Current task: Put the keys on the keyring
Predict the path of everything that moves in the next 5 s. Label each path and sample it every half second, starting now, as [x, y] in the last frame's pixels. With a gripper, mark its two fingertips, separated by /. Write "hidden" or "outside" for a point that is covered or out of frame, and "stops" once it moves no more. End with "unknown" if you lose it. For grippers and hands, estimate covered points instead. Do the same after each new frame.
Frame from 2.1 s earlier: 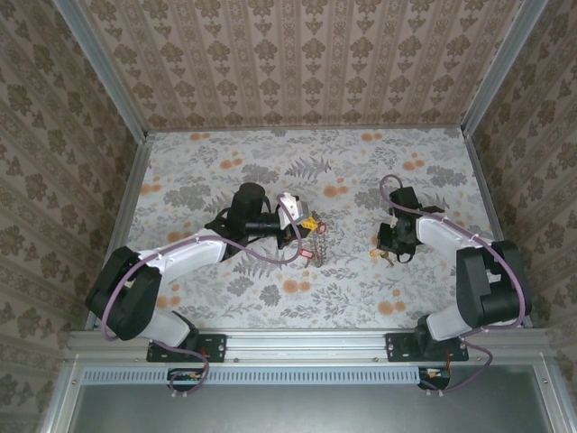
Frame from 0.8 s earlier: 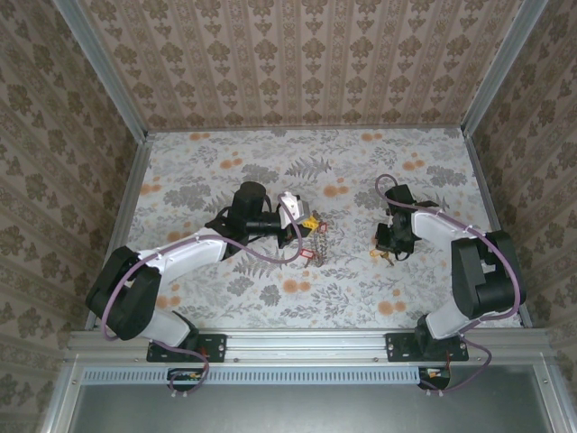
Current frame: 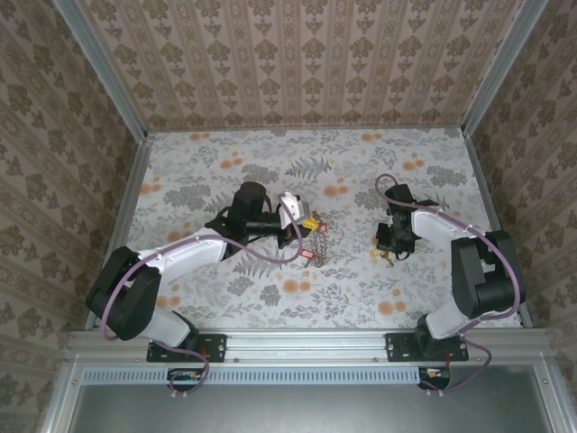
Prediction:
key with yellow tag: [380, 255] [380, 255] [380, 255] [379, 252] [370, 237] [358, 234] [347, 233] [337, 230] [328, 231] stops
robot's right gripper: [383, 248]/[386, 249] [383, 248]/[385, 249] [382, 248]/[386, 249] [383, 248]/[385, 248] [378, 228]/[378, 228] [363, 223]/[363, 222] [351, 223]/[352, 223] [334, 226]/[335, 226] [325, 224]/[325, 223] [321, 223]/[321, 222] [321, 220]/[321, 220]

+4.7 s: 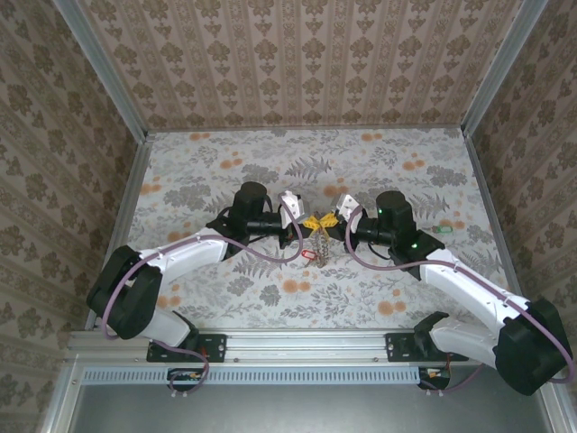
robot's right gripper: [321, 222]/[322, 221] [321, 220]/[321, 220] [323, 218]/[323, 217] [327, 214]/[327, 213] [327, 216]/[327, 215] [334, 216]/[338, 211] [334, 226]/[341, 215] [329, 226]/[332, 219] [330, 225]/[330, 224] stops

